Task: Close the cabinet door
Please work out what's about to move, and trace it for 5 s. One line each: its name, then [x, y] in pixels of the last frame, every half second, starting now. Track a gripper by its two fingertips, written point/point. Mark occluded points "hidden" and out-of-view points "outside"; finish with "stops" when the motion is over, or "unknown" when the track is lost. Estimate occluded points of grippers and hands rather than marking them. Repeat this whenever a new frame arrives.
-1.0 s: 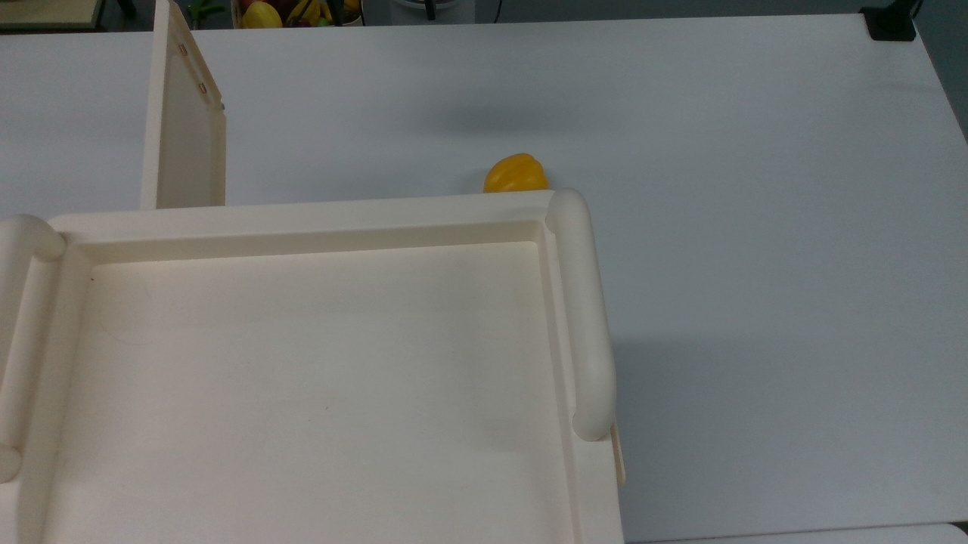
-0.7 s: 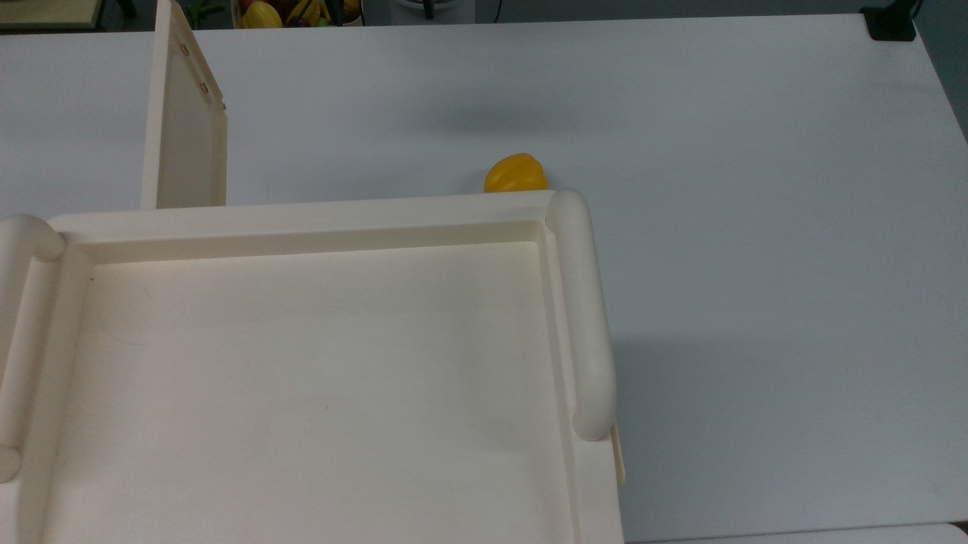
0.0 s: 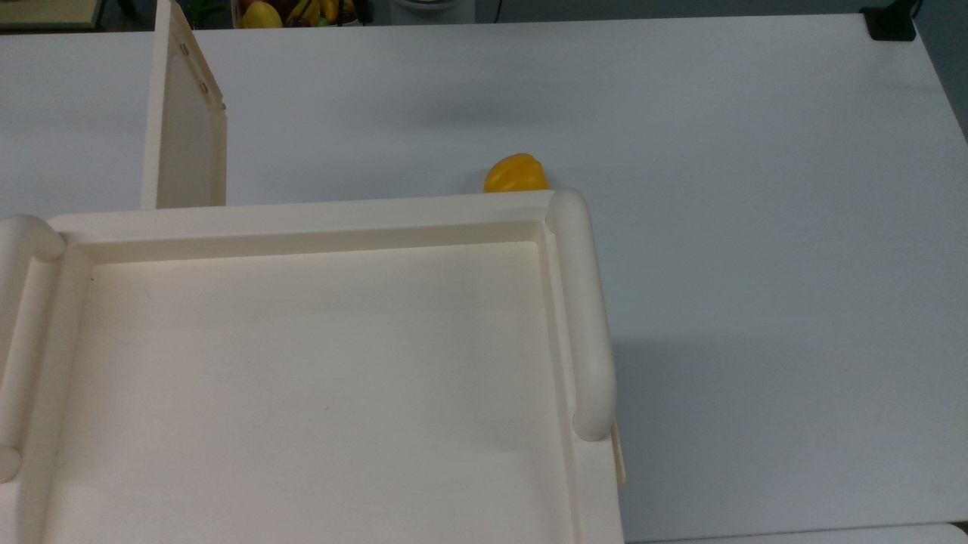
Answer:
cream cabinet door: [186, 154] [186, 154] [186, 154] [190, 154] [208, 156] [257, 169] [303, 197] [335, 231] hidden hidden hidden
black robot gripper: [312, 12]/[365, 21] outside [126, 38]/[136, 35] [141, 63]/[153, 57] [186, 86]/[198, 80] [261, 122]/[273, 116] [319, 160]/[331, 154] [347, 204]/[361, 200] [357, 233]/[372, 228] [358, 251]/[374, 248] [358, 252]/[374, 249]

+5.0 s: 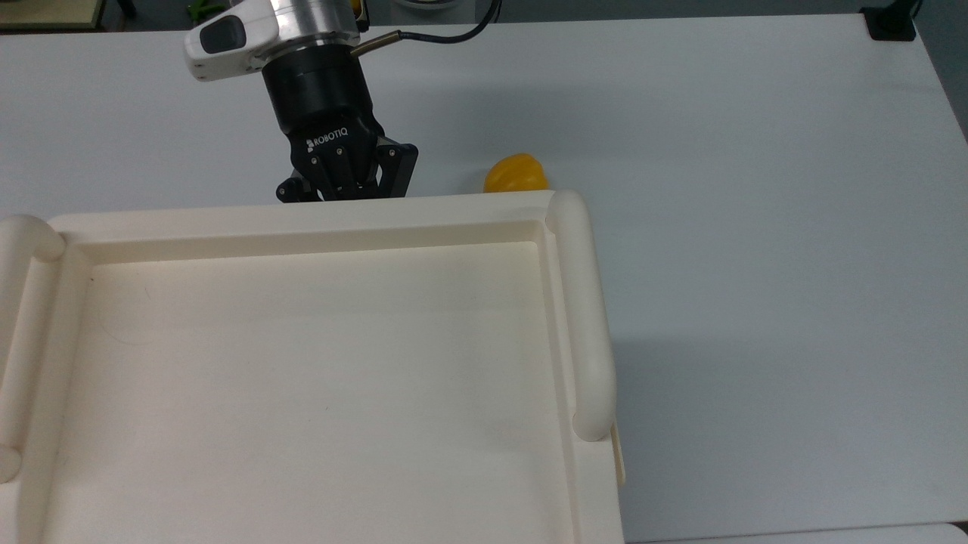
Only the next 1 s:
black robot gripper: [358, 252]/[374, 249] [356, 229]/[374, 225] [281, 116]/[333, 105]

